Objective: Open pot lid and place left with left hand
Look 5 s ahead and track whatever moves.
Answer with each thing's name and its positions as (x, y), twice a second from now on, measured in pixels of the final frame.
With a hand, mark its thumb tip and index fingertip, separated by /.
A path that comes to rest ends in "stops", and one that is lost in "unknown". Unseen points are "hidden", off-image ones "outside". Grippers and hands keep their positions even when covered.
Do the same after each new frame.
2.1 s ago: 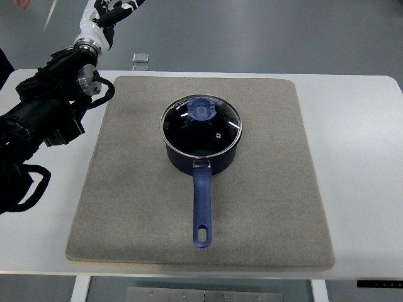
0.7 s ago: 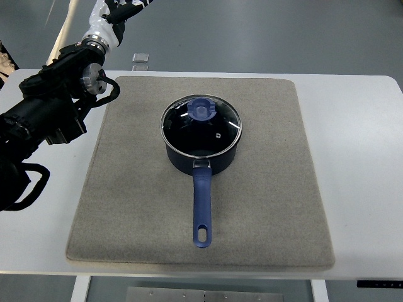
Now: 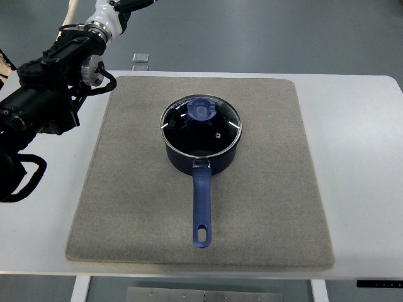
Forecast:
white and black robot hand: (157, 0)/(135, 0) (181, 32)/(183, 3) (205, 64)/(230, 6) (193, 83)/(227, 35) (180, 102)/(222, 66) (167, 120)/(218, 96) (169, 119)/(222, 103) (176, 126)/(230, 111) (178, 120)/(233, 107) (175, 120)/(230, 108) (175, 126)/(230, 113)

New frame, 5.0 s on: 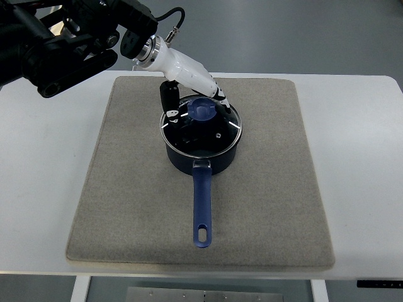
glass lid with blue knob: (201, 125) (201, 125) (201, 125) (201, 125) (200, 125) (198, 126) (197, 126) (197, 122) (199, 116) (196, 106) (184, 89)
white and black robot hand: (175, 126)/(230, 113) (175, 127)/(229, 114) (175, 125)/(225, 112) (179, 120)/(220, 110) (184, 117)/(217, 111) (183, 119)/(215, 112) (182, 120)/(214, 112) (182, 114)/(213, 106) (182, 105)/(214, 98) (180, 96)/(210, 89) (170, 82)/(195, 74)

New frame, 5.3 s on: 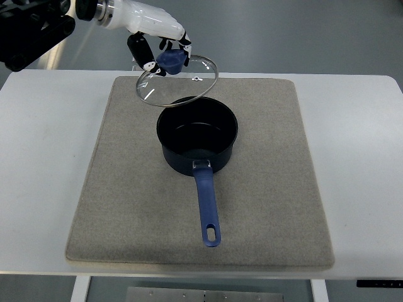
glass lid with blue knob: (177, 79) (129, 68) (101, 82) (100, 86) (103, 101) (123, 87) (126, 100) (127, 120) (121, 129) (114, 124) (116, 134)
white and black robot hand: (164, 74)/(186, 65) (117, 64)/(136, 53) (89, 79)/(108, 68) (88, 84)/(104, 72) (94, 98)/(111, 89) (114, 83)/(132, 74) (118, 97)/(136, 89) (119, 115)/(139, 109) (113, 124)/(133, 118) (106, 119)/(126, 113) (107, 129)/(128, 124)

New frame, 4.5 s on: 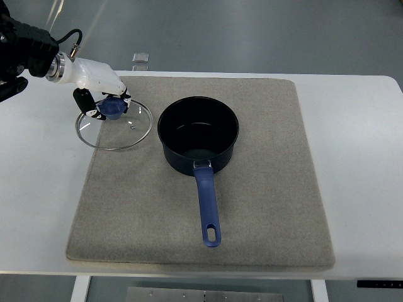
glass lid with blue knob: (114, 123) (116, 135) (121, 140) (122, 140) stops
white and black robot hand: (105, 119)/(125, 113) (108, 130)/(128, 124) (113, 135)/(133, 130) (113, 136)/(134, 131) (113, 138)/(134, 133) (113, 138)/(135, 132) (114, 138)/(147, 126) (108, 131)/(148, 113) (117, 87)/(148, 64) (134, 27)/(148, 1) outside

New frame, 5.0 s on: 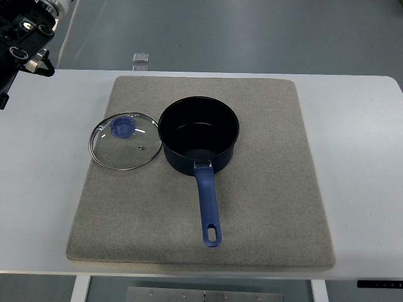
white and black robot hand: outside outside outside (101, 0)/(86, 0) (109, 4)/(94, 1) (121, 17)/(109, 4) (106, 0)/(91, 0) (106, 0)/(89, 0) (113, 0)/(95, 0) (140, 0)/(116, 0) (139, 0)/(115, 0)

